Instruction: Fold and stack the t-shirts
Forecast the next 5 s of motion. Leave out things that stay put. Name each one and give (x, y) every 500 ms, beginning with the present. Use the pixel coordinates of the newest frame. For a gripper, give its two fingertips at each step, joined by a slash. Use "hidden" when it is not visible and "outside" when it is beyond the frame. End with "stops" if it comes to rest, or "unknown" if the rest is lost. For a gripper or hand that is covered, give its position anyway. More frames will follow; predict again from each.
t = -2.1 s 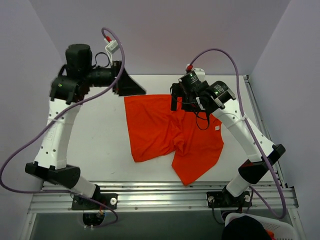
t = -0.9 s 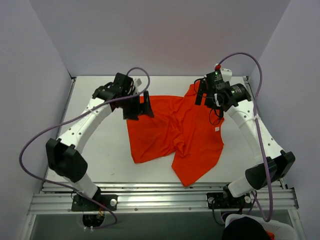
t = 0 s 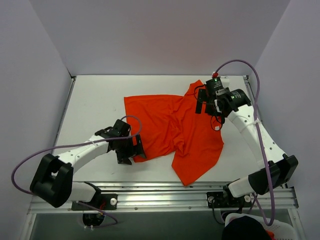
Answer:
red t-shirt: (175, 133) (175, 133) (173, 130) (168, 130) (166, 130) stops
robot's left gripper: (132, 163)/(146, 157) (141, 158)/(142, 157) (118, 145)/(118, 145) (101, 140)/(105, 138) (100, 134)/(113, 126) (107, 141)/(116, 136) (109, 142)/(115, 139) (110, 141)/(115, 139) (111, 141)/(116, 139) (102, 144)/(115, 139) (99, 152)/(111, 146)
robot's right gripper: (201, 111)/(222, 114) (202, 111)/(224, 114) (205, 112)/(227, 115) (214, 121)/(234, 128) (199, 126)/(219, 133) (186, 172)/(206, 176) (174, 194)/(194, 197) (172, 177)/(190, 183) (168, 180)/(178, 184) (181, 181)/(182, 181) (192, 174)/(193, 174)

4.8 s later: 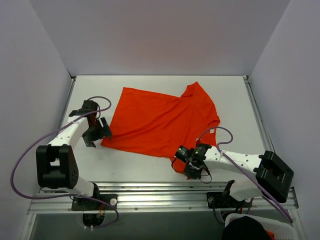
robot's left gripper: (96, 146)/(110, 140) (102, 151)/(110, 147) (104, 147)/(108, 145) (105, 139)/(105, 139) (98, 139)/(98, 139) (102, 144)/(102, 144) (105, 128)/(105, 128) (111, 125)/(111, 125) (113, 119)/(120, 115) (103, 122)/(111, 117) (109, 150)/(117, 144)
robot's right gripper: (189, 177)/(190, 177) (194, 173)/(195, 173) (197, 171)/(198, 171) (199, 169)/(200, 170) (203, 165)/(204, 166) (197, 159)/(199, 160) (197, 141)/(198, 141) (198, 132)/(199, 132) (194, 125)/(211, 124) (193, 129)/(213, 130) (194, 156)/(213, 159)

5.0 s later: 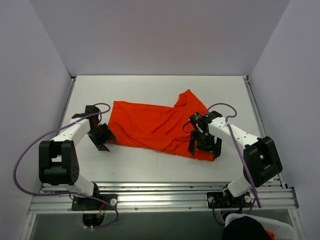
robot's left gripper: (109, 150)/(117, 144) (105, 145)/(113, 139) (106, 145)/(109, 143) (107, 140)/(107, 140) (98, 139)/(98, 139) (98, 145)/(98, 145) (87, 139)/(99, 127) (97, 108)/(107, 98) (100, 106)/(109, 98) (102, 109)/(111, 101) (104, 107)/(113, 99)
robot's right gripper: (194, 156)/(213, 159) (192, 152)/(210, 155) (197, 157)/(215, 160) (205, 160)/(207, 160) (208, 158)/(210, 158) (210, 158)/(213, 158) (206, 125)/(225, 132) (184, 94)/(199, 100) (176, 88)/(189, 95) (166, 89)/(176, 93) (176, 93)/(176, 93)

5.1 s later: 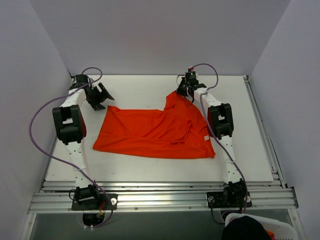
red t-shirt: (158, 130) (158, 130) (157, 131) (157, 132) (157, 132) (157, 135) (156, 139) (156, 142) (156, 142) (156, 141) (148, 128)
robot's left gripper: (105, 108)/(114, 100) (111, 109)/(115, 105) (113, 108)/(113, 108) (111, 107)/(111, 107) (109, 102)/(109, 102) (104, 112)/(104, 112) (101, 119)/(101, 119) (92, 136)/(103, 128) (90, 132)/(102, 122) (91, 131)/(103, 121) (92, 132)/(104, 122)
robot's right gripper: (176, 93)/(177, 93) (177, 94)/(178, 94) (180, 95)/(181, 95) (185, 99)/(186, 99) (193, 95)/(193, 95) (199, 102)/(200, 102) (198, 130)/(198, 131) (202, 149)/(214, 154) (199, 145)/(216, 153) (201, 146)/(204, 147) (187, 111)/(188, 112)

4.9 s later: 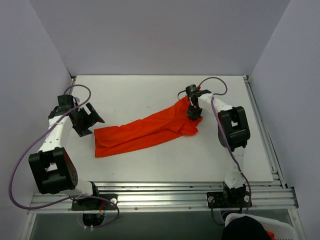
red t-shirt: (149, 130) (141, 119) (141, 119) (141, 119) (141, 119) (141, 119) (146, 123) (156, 132) (164, 139) stops
robot's left gripper: (92, 132)/(104, 121) (93, 126)/(104, 116) (94, 123)/(104, 112) (94, 123)/(104, 112) (94, 123)/(103, 111) (94, 124)/(104, 112) (96, 125)/(107, 114) (100, 126)/(111, 116) (104, 130)/(115, 120) (117, 142)/(131, 136) (130, 172)/(144, 171)
robot's right gripper: (192, 120)/(193, 120) (165, 80)/(179, 87) (147, 93)/(164, 102) (115, 144)/(134, 147) (114, 155)/(132, 158) (109, 153)/(126, 156) (118, 155)/(119, 155) (154, 170)/(155, 170) (176, 175)/(191, 181) (175, 167)/(191, 173) (180, 180)/(194, 184)

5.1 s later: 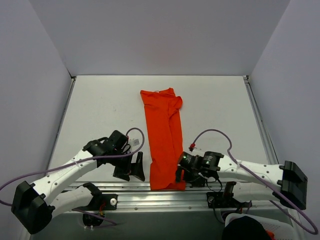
red t-shirt: (164, 139) (164, 139) (164, 138) (165, 138) (165, 137) (163, 131) (162, 124) (162, 120) (161, 119) stops
robot's left gripper: (130, 179)/(145, 179) (139, 182)/(154, 182) (147, 186)/(162, 185) (154, 187)/(168, 185) (160, 185)/(160, 185) (154, 171)/(154, 171) (151, 147)/(151, 147) (154, 133)/(154, 133) (154, 125)/(154, 125) (151, 119)/(151, 119) (144, 103)/(154, 95)
robot's right gripper: (177, 182)/(191, 185) (180, 188)/(194, 189) (183, 184)/(194, 185) (187, 186)/(190, 186) (185, 186)/(186, 186) (182, 171)/(183, 171) (176, 149)/(178, 149) (179, 137)/(180, 137) (172, 128)/(173, 128) (170, 121)/(171, 121) (166, 105)/(183, 106)

